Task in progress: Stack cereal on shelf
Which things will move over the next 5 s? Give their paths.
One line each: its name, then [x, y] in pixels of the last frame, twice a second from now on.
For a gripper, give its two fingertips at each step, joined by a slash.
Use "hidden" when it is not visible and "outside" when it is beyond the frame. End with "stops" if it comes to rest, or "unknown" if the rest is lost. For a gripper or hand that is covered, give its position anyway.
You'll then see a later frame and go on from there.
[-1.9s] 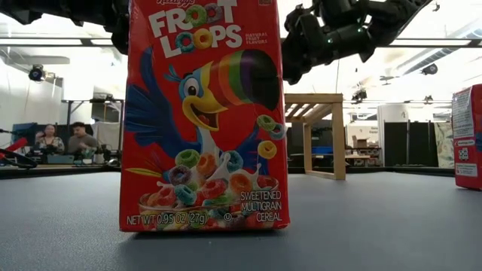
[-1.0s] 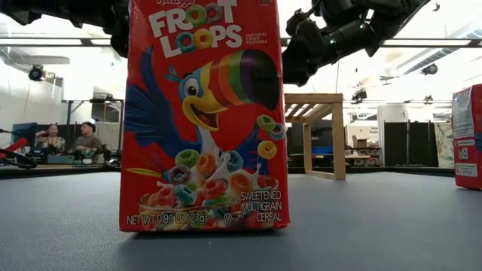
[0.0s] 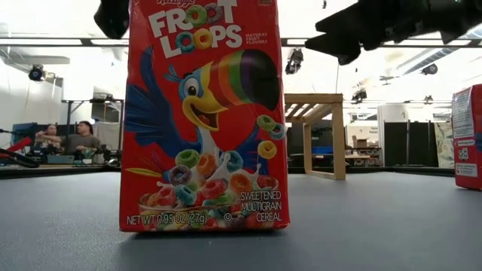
robot's left gripper: outside [172, 8]/outside [185, 6]/outside [135, 31]/outside [94, 45]/[84, 1] [6, 57]/outside outside outside outside outside outside
robot's right gripper: [315, 26]/[306, 41] [318, 21]/[309, 34] [318, 22]/[308, 36] [318, 22]/[308, 36] [317, 16]/[308, 29] [316, 7]/[307, 20] stops

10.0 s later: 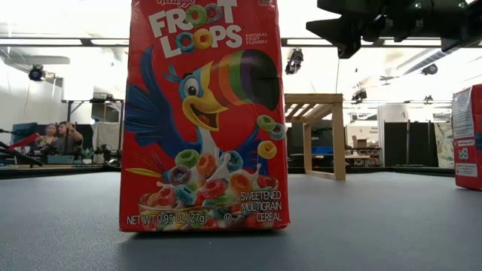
red Froot Loops cereal box: hidden hidden hidden hidden [30, 9] [102, 8] [122, 4] [139, 2] [142, 1] [144, 0] [146, 0]
robot's right gripper: [317, 4]/[308, 23] [317, 6]/[308, 25] [317, 6]/[308, 25] outside/[308, 14] outside outside/[205, 0] outside outside/[173, 3] outside outside outside/[172, 3]

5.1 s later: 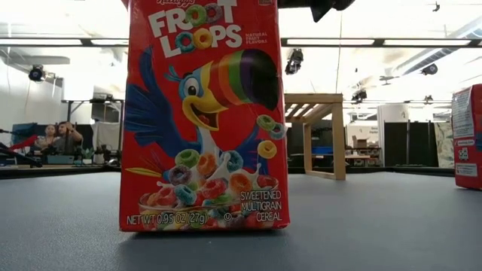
red Froot Loops cereal box: [147, 0] hidden hidden hidden hidden hidden [290, 66] [285, 78] [286, 85] stops
robot's left gripper: outside outside [77, 1]/outside [72, 25]/outside [74, 25]/outside [86, 7]/outside outside outside outside outside outside
robot's right gripper: outside outside outside outside outside [313, 27]/[316, 34] [304, 58]/[305, 64] [296, 81]/[295, 87] [295, 91]/[294, 96] [295, 97]/[294, 102] [296, 92]/[295, 100]

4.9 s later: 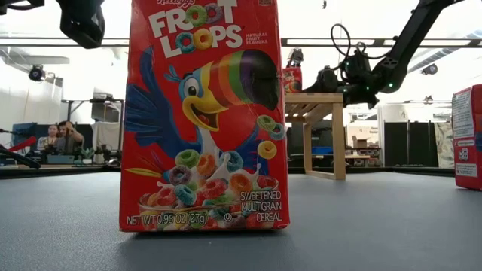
robot's left gripper: outside outside outside outside [147, 9]/outside [160, 23]/outside [178, 25]/outside [180, 26]/outside [173, 41]/outside [180, 12]/outside outside
robot's right gripper: [296, 94]/[295, 101] [301, 90]/[301, 97] [309, 78]/[309, 87] [323, 73]/[325, 81] [338, 37]/[334, 50] [335, 39]/[330, 53] [331, 42]/[326, 55] stops

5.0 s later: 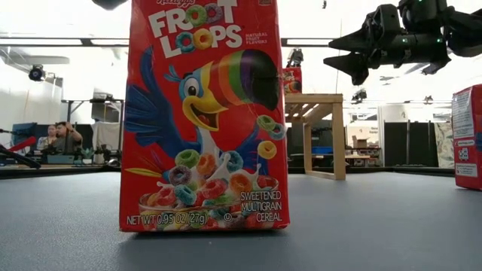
red Froot Loops cereal box: [204, 111] [204, 111] [204, 111] [204, 111] [204, 111] [204, 111] [205, 108] [209, 89] [211, 55] [215, 24] [228, 11]
robot's left gripper: outside outside outside [192, 5]/outside [198, 52]/outside [196, 82]/[186, 26] [196, 95]/[192, 62] [200, 70]/[196, 40] [193, 40]/[191, 15] [201, 9]/outside outside
robot's right gripper: [329, 43]/[325, 56] [329, 43]/[325, 56] [329, 43]/[325, 57] [329, 44]/[325, 58] [329, 46]/[325, 60] [329, 46]/[325, 60] [329, 46]/[325, 60] [329, 45]/[325, 59] [330, 39]/[325, 54] [335, 8]/[326, 23] [327, 14]/[317, 29]

